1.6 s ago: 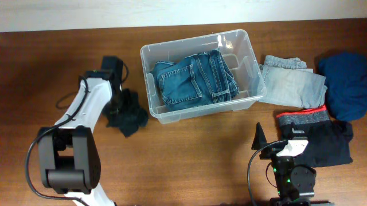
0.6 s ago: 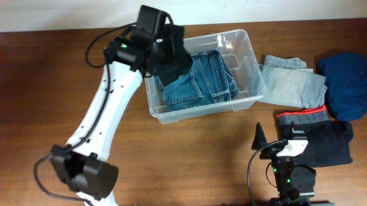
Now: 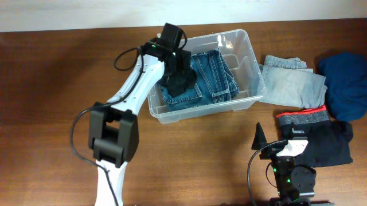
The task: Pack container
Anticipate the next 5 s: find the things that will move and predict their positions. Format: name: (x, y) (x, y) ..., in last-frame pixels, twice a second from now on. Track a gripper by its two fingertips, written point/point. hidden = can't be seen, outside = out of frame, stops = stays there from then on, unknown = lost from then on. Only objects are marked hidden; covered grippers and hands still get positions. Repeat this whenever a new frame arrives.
robot's left gripper: (170, 68)/(175, 67) (167, 70)/(185, 67) (166, 55)/(183, 52) (174, 63)/(174, 63) (176, 68)/(176, 68) (132, 53)/(140, 51) (49, 72)/(77, 56) (41, 75)/(69, 58) stops
robot's right gripper: (260, 124)/(289, 124) (260, 124)/(289, 124) (260, 124)/(289, 124) (260, 124)/(289, 124) (260, 124)/(289, 124) (260, 124)/(289, 124) (260, 124)/(289, 124) (261, 123)/(291, 123) (287, 120)/(323, 124) (290, 88)/(330, 88) (324, 105)/(362, 121)

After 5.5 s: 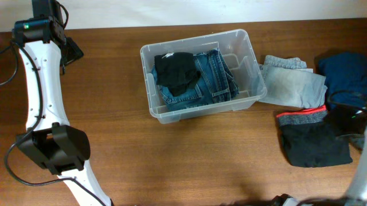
black shorts with red waistband: (315, 138) (315, 138) (315, 138) (316, 138) (317, 138) (310, 138) (296, 75) (242, 61) (228, 76) (227, 79) (227, 80)
robot's right gripper: (329, 124)/(357, 146) (304, 136)/(327, 155) (301, 137)/(321, 157) (302, 139)/(318, 157) (311, 149)/(312, 149) (305, 148)/(306, 149) (300, 78)/(301, 79) (241, 62)/(242, 62) (233, 82)/(234, 82) (228, 84)/(246, 80) (236, 71)/(236, 71)

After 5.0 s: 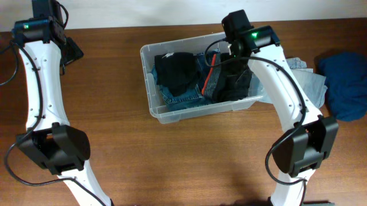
robot's right gripper: (236, 71)/(236, 71) (227, 83)/(227, 83) (228, 90)/(228, 90) (230, 66)/(230, 66) (235, 75)/(236, 75) (231, 74)/(238, 73) (222, 91)/(222, 91) (219, 105)/(219, 105) (212, 97)/(213, 97) (270, 65)/(270, 65) (266, 73)/(266, 73)

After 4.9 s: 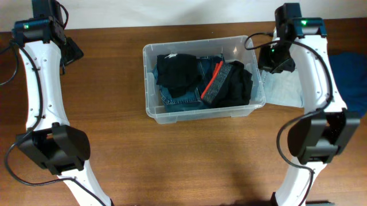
black folded garment: (178, 74) (174, 73) (171, 73) stops
black shorts with red waistband: (228, 85) (223, 86) (220, 86) stops
clear plastic bin: (203, 79) (198, 79) (195, 80) (194, 80) stops
dark blue folded jeans: (196, 83) (192, 83) (190, 83) stops
robot's right gripper: (267, 70)/(268, 70) (259, 78)/(259, 78) (251, 78)/(251, 78) (271, 74)/(297, 79) (280, 73)/(307, 83) (295, 81)/(315, 101) (309, 93)/(322, 116) (300, 104)/(306, 126) (284, 91)/(287, 114) (287, 82)/(288, 100) (286, 96)/(286, 96)

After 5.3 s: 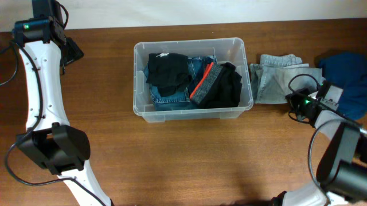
light blue folded jeans: (285, 80) (296, 88) (300, 96) (296, 104) (296, 105) (295, 105) (303, 97) (314, 88) (283, 58) (214, 41) (185, 50)
robot's right gripper: (288, 97)/(288, 97) (300, 94)/(300, 94) (303, 106)/(304, 106) (299, 113)/(302, 117) (295, 106)/(310, 126) (294, 107)/(304, 128) (300, 113)/(300, 114) (311, 92)/(311, 92) (272, 59)/(272, 59) (209, 45)/(210, 45) (174, 57)/(175, 57)

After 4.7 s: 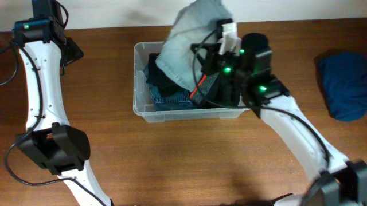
light blue folded jeans: (195, 43) (176, 56) (164, 53) (162, 59) (164, 69) (174, 72) (180, 74) (184, 76) (186, 76) stops
robot's right gripper: (190, 46)/(191, 46) (171, 64)/(172, 64) (166, 53)/(166, 53) (165, 64)/(166, 64) (174, 69)/(174, 69) (183, 72)/(186, 71) (185, 77)/(201, 75) (196, 75)/(217, 72) (213, 62)/(218, 61) (189, 82)/(189, 82) (188, 93)/(188, 93)

